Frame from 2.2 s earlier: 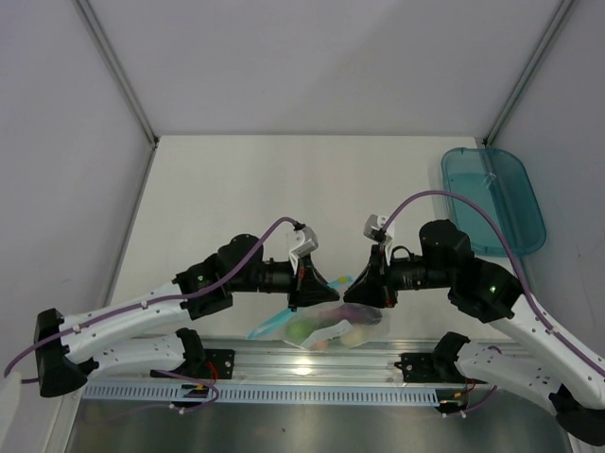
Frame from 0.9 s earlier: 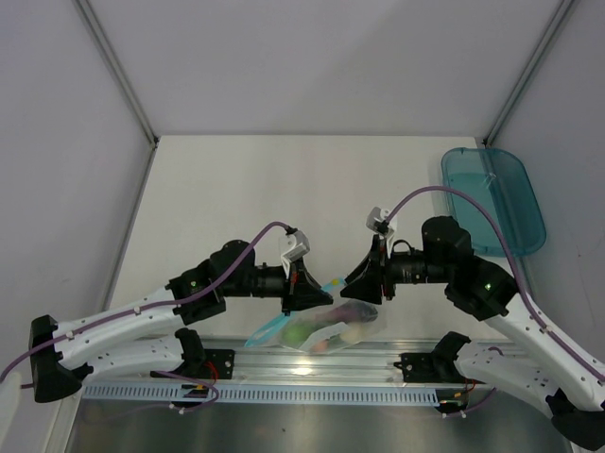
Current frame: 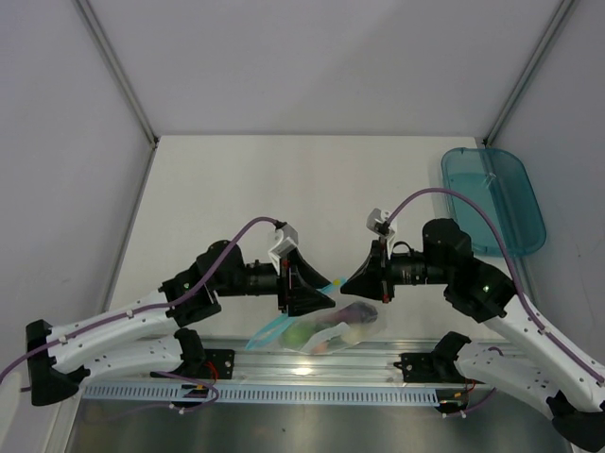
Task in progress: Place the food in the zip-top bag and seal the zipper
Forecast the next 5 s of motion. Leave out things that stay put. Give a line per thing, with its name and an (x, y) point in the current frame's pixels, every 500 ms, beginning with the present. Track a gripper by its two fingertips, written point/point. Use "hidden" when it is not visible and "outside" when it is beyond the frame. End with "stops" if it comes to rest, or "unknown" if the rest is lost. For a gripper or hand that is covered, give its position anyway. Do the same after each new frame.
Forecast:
clear zip-top bag with blue zipper: (321, 323) (320, 322) (320, 323) (320, 325) (319, 328) (318, 330) (320, 326) (326, 327) (332, 325) stops
light green cucumber: (298, 334) (296, 333) (297, 335) (299, 339) (301, 344) (299, 344) (299, 339) (309, 345) (315, 341) stops
dark green bell pepper: (333, 336) (332, 335) (332, 336) (329, 333) (327, 330) (327, 333) (330, 337) (334, 335) (345, 334) stops
brown egg: (319, 346) (319, 344) (319, 346) (320, 343) (321, 341) (320, 343) (322, 346) (330, 347) (341, 347) stops
cream-white egg: (352, 334) (351, 332) (352, 333) (353, 329) (354, 326) (353, 330) (352, 335) (360, 325) (370, 325) (370, 326) (370, 330)
robot's left gripper: (332, 285)/(335, 301) (342, 285)/(343, 292) (343, 287)/(343, 287) (342, 286)/(342, 286) (341, 290)/(341, 291) (340, 295)/(340, 295) (340, 295)/(340, 295) (340, 288)/(340, 288) (334, 287)/(336, 294) (326, 297)/(328, 302) (322, 302)/(322, 302)
robot's right gripper: (340, 289)/(340, 289) (340, 289)/(340, 289) (341, 290)/(341, 290) (346, 284)/(346, 284) (345, 292)/(349, 283) (343, 306)/(344, 297) (336, 305)/(336, 305) (340, 285)/(340, 285) (337, 288)/(337, 288) (337, 286)/(337, 286) (335, 291)/(336, 287)

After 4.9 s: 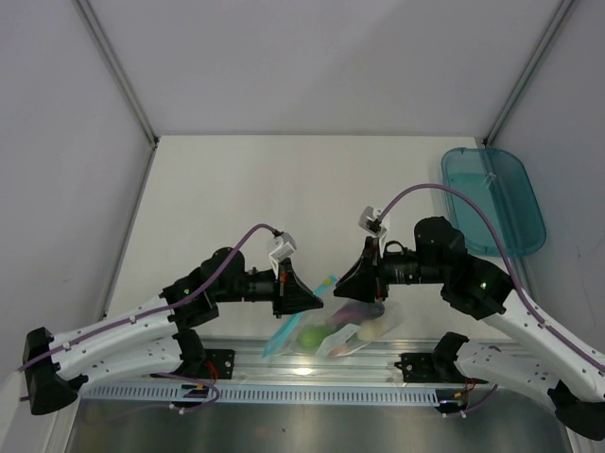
clear zip-top bag with blue zipper: (335, 323) (335, 322) (332, 319) (326, 316) (326, 316) (326, 317) (327, 321) (325, 323) (323, 322) (323, 317) (329, 322)
purple eggplant: (357, 311) (355, 311) (354, 311) (348, 313) (347, 314) (347, 313) (347, 311) (348, 315) (347, 314) (345, 306) (349, 316)
light green cucumber: (315, 337) (314, 335) (311, 332) (303, 327) (302, 325) (303, 328) (305, 336) (305, 337) (304, 335) (303, 329) (308, 336)
brown egg: (337, 348) (337, 347) (336, 345) (324, 343) (321, 343) (323, 343) (329, 346) (328, 349) (327, 347) (327, 340) (333, 348)
cream-white egg: (371, 330) (370, 330) (369, 330) (358, 335) (356, 337) (357, 334) (361, 329) (360, 332) (360, 331) (368, 320) (373, 328)
robot's left gripper: (323, 302)/(323, 302) (322, 302)/(322, 302) (316, 286)/(321, 301) (325, 273)/(329, 289) (327, 275)/(329, 286) (328, 278)/(328, 278) (328, 280)/(328, 280) (325, 287)/(325, 287) (325, 286)/(325, 286) (329, 283)/(329, 283) (325, 287)/(325, 287)
robot's right gripper: (334, 291)/(336, 286) (333, 291)/(334, 288) (332, 288)/(332, 288) (330, 291)/(330, 291) (328, 290)/(328, 290) (327, 289)/(327, 289) (333, 282)/(333, 282) (326, 300)/(327, 294) (323, 296)/(323, 296) (336, 269)/(336, 269) (340, 280)/(350, 257)

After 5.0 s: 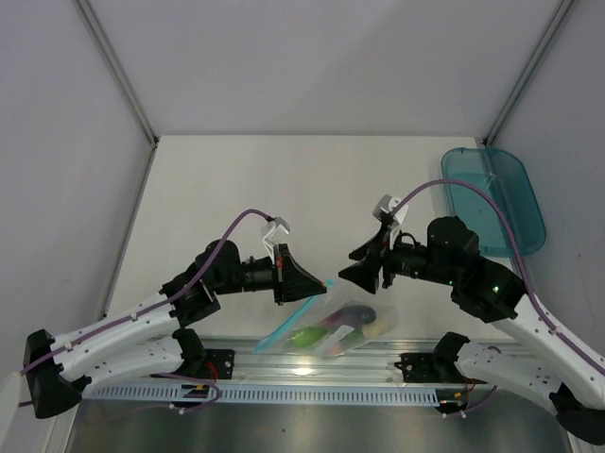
clear zip-top bag with blue zipper: (329, 322) (328, 323) (328, 320) (327, 317) (324, 315) stops
light green cucumber: (308, 336) (308, 336) (306, 330) (303, 324) (300, 329) (300, 330) (298, 326) (297, 322) (298, 323) (298, 325) (301, 330)
dark green bell pepper: (352, 335) (352, 336) (349, 334) (345, 333) (341, 334) (342, 333) (342, 331) (339, 330) (340, 330) stops
brown egg: (333, 348) (333, 347) (329, 345) (324, 342) (321, 342) (322, 342) (321, 340) (319, 338) (319, 338) (320, 339) (326, 341)
robot's left gripper: (326, 287)/(326, 287) (326, 290)/(326, 290) (326, 288)/(327, 295) (317, 288)/(320, 295) (318, 293)/(318, 293) (318, 294)/(318, 294) (314, 283)/(319, 295) (320, 269)/(322, 275) (324, 269)/(326, 275) stops
robot's right gripper: (339, 272)/(348, 256) (328, 297)/(333, 274) (325, 296)/(325, 296) (325, 286)/(325, 286) (329, 284)/(330, 279) (327, 276)/(327, 276) (327, 274)/(327, 274) (328, 274)/(328, 274) (327, 275)/(327, 275) (327, 274)/(327, 274) (329, 268)/(329, 268)

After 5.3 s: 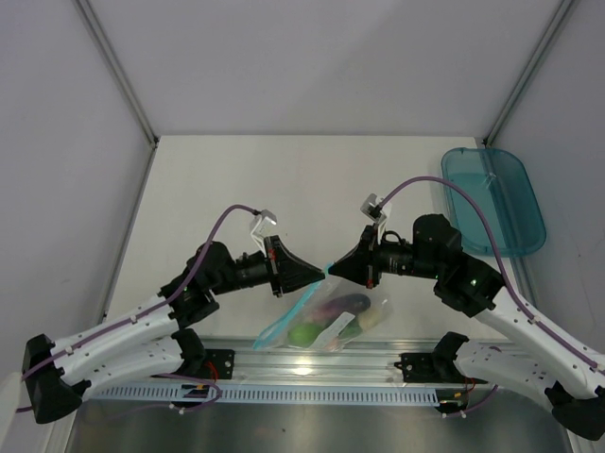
clear zip-top bag with blue zipper: (324, 314) (322, 318) (320, 321) (320, 321) (320, 321) (321, 318) (324, 311) (321, 306) (309, 303) (306, 308) (305, 315)
purple eggplant: (342, 306) (341, 309) (340, 311) (340, 312) (340, 312) (341, 311) (342, 307) (336, 302) (323, 298) (324, 300) (327, 309)
light green cucumber: (304, 334) (302, 334) (300, 334) (300, 334) (299, 334) (299, 332) (300, 327) (294, 324) (281, 322) (279, 325) (276, 325)
dark green bell pepper: (347, 328) (345, 331) (342, 334) (342, 334) (342, 334) (343, 333) (343, 330) (335, 327) (317, 323) (316, 325) (314, 330)
brown egg: (332, 343) (328, 344) (324, 346) (324, 346) (324, 346) (323, 345) (324, 341) (316, 337) (299, 332) (298, 334) (296, 338)
cream-white egg: (369, 318) (367, 323) (366, 327) (366, 328) (365, 329) (365, 328) (366, 324) (355, 319) (333, 314) (333, 315) (333, 325)
robot's left gripper: (324, 274)/(324, 274) (315, 283)/(315, 283) (315, 285)/(315, 285) (315, 286)/(315, 286) (315, 286)/(315, 286) (314, 286)/(314, 286) (315, 283)/(315, 283) (310, 283)/(310, 283) (304, 287)/(304, 287) (304, 290)/(304, 290) (304, 294)/(304, 294)
robot's right gripper: (329, 268)/(329, 268) (330, 265)/(330, 265) (325, 282)/(328, 269) (319, 286)/(321, 278) (315, 285)/(316, 283) (316, 282)/(316, 282) (327, 266)/(327, 266) (337, 257)/(337, 257) (355, 246)/(355, 246) (329, 268)/(340, 247) (315, 302)/(317, 280)

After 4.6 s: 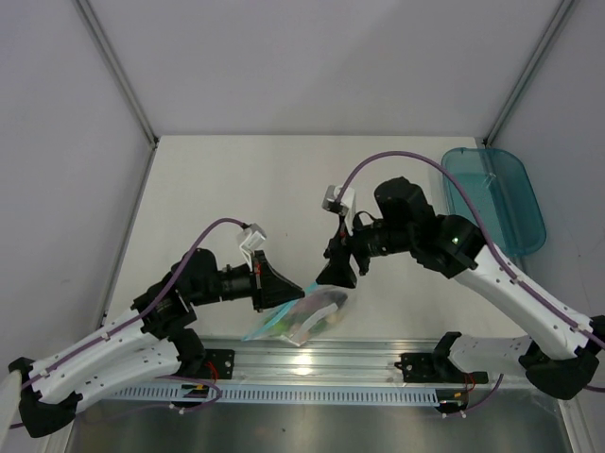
clear zip-top bag with blue zipper: (305, 311) (304, 316) (306, 315) (306, 316) (310, 312) (314, 303) (313, 295) (311, 284) (311, 247) (312, 220) (313, 212)
purple eggplant: (324, 301) (328, 312) (327, 310) (327, 310) (328, 309) (330, 304) (330, 299) (333, 295) (329, 266) (325, 236) (325, 225)
light green cucumber: (278, 327) (275, 324) (275, 327) (275, 328) (279, 328) (281, 317) (279, 305) (280, 290) (281, 257) (282, 225) (283, 213)
dark green bell pepper: (316, 326) (314, 332) (313, 333) (313, 333) (314, 331) (314, 324) (311, 316) (309, 310) (305, 279) (301, 244) (300, 232)
brown egg: (297, 335) (295, 339) (295, 339) (295, 340) (298, 338) (298, 329) (295, 319) (294, 306) (294, 269) (298, 223) (301, 202)
cream-white egg: (333, 316) (333, 328) (332, 326) (332, 326) (332, 325) (332, 320) (329, 315) (330, 312) (331, 284) (326, 250) (324, 238)
robot's left gripper: (304, 291)/(304, 291) (304, 295)/(304, 295) (305, 297)/(305, 297) (304, 299)/(304, 299) (302, 296)/(302, 296) (284, 292)/(284, 292) (266, 289)/(266, 289) (246, 270)/(267, 283) (239, 257)/(264, 266) (257, 260)/(280, 272) (259, 265)/(282, 274)
robot's right gripper: (317, 280)/(324, 256) (314, 304)/(316, 284) (307, 292)/(310, 272) (308, 304)/(308, 295) (310, 296)/(310, 296) (326, 264)/(326, 264) (327, 260)/(327, 260) (325, 251)/(325, 251) (326, 204)/(326, 204) (324, 183)/(324, 183) (320, 170)/(345, 165)

